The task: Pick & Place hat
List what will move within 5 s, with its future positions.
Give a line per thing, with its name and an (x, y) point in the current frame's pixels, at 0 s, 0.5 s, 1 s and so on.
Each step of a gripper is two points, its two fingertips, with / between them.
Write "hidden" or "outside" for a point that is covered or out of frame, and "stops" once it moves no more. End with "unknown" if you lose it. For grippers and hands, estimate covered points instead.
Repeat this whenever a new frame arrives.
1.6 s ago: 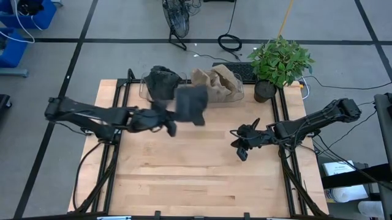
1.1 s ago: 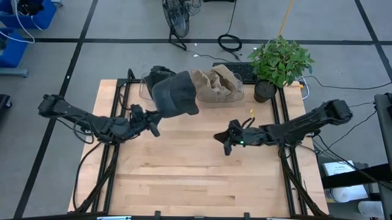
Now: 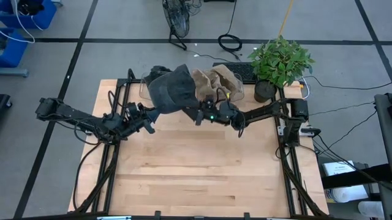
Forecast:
dark grey cap: (173, 91) (176, 93) (179, 95) (188, 104) (192, 118) (190, 131) (189, 128) (188, 126) (183, 114) (176, 96) (169, 82)
robot's left gripper: (163, 106)/(164, 106) (166, 106)/(166, 107) (169, 112)/(170, 115) (172, 117)/(171, 125) (173, 116)/(172, 125) (178, 119)/(176, 128) (188, 122)/(185, 131) (189, 125)/(188, 129) (188, 122)/(188, 123) (175, 105)/(175, 106) (167, 85)/(167, 86)
robot's right gripper: (182, 108)/(185, 104) (176, 102)/(178, 98) (180, 104)/(180, 103) (193, 115)/(193, 114) (200, 132)/(200, 132) (198, 143)/(198, 142) (198, 139)/(198, 138) (198, 132)/(198, 131) (210, 136)/(210, 129) (222, 138)/(223, 130) (219, 128)/(220, 123)

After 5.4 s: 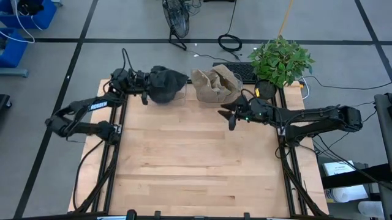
robot's left gripper: (165, 88)/(165, 89) (165, 87)/(165, 88) (165, 88)/(165, 91) (165, 85)/(166, 89) (163, 78)/(164, 84) (161, 74)/(163, 81) (163, 75)/(165, 81) (162, 83)/(164, 89) (154, 85)/(154, 86) (147, 85)/(147, 85) (151, 86)/(152, 86)

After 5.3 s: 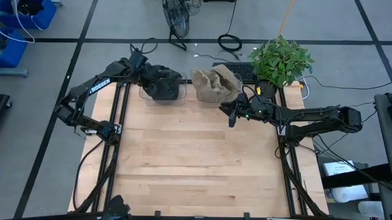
robot's left gripper: (151, 83)/(154, 87) (147, 68)/(153, 75) (161, 95)/(161, 95) (169, 124)/(169, 125) (177, 130)/(177, 130) (166, 129)/(166, 129) (162, 129)/(162, 129) (162, 129)/(162, 129) (162, 128)/(162, 128) (164, 131)/(164, 131) (158, 133)/(158, 133)
robot's right gripper: (218, 106)/(220, 104) (219, 104)/(221, 102) (223, 116)/(223, 116) (231, 128)/(231, 128) (239, 131)/(239, 131) (242, 130)/(242, 130) (245, 131)/(245, 131) (244, 128)/(244, 128) stops

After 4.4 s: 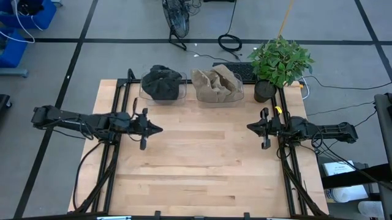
robot's left gripper: (164, 130)/(164, 130) (160, 132)/(160, 132) (152, 133)/(152, 133) (151, 135)/(151, 135) (152, 131)/(152, 131) stops

